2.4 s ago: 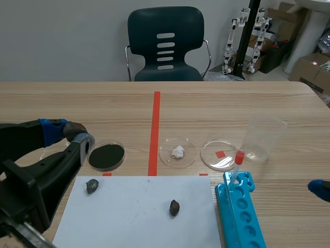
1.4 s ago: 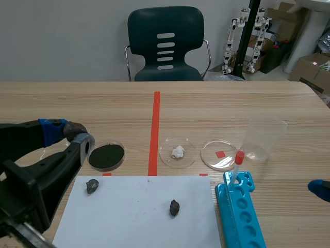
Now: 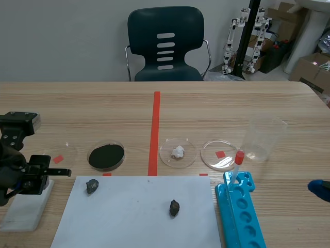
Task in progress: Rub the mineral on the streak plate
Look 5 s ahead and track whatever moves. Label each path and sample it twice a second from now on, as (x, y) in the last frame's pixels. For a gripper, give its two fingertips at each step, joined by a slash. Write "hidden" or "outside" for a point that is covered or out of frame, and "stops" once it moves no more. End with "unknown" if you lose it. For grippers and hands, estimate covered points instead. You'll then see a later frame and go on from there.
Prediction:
robot's left gripper: (28, 183)/(38, 183) (24, 186)/(35, 185) (21, 190)/(31, 189) (27, 188)/(37, 187) (35, 186)/(44, 185) (19, 192)/(29, 191) (33, 188)/(43, 187) (13, 187)/(23, 186) (39, 186)/(48, 185) (12, 188)/(22, 188) (38, 185)/(47, 184)

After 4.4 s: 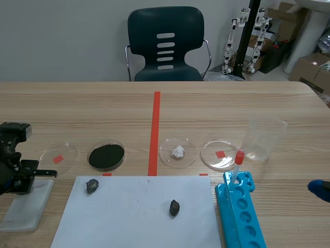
dark brown mineral: hidden hidden hidden hidden hidden (64, 104) (69, 133) (77, 158) stops
robot's left gripper: (12, 189)/(23, 188) (35, 186)/(45, 185) (17, 187)/(27, 187) (10, 174)/(21, 174) (19, 111)/(30, 112) (59, 104)/(71, 109) (62, 124)/(74, 130) (71, 159)/(82, 165) (71, 158)/(82, 164) stops

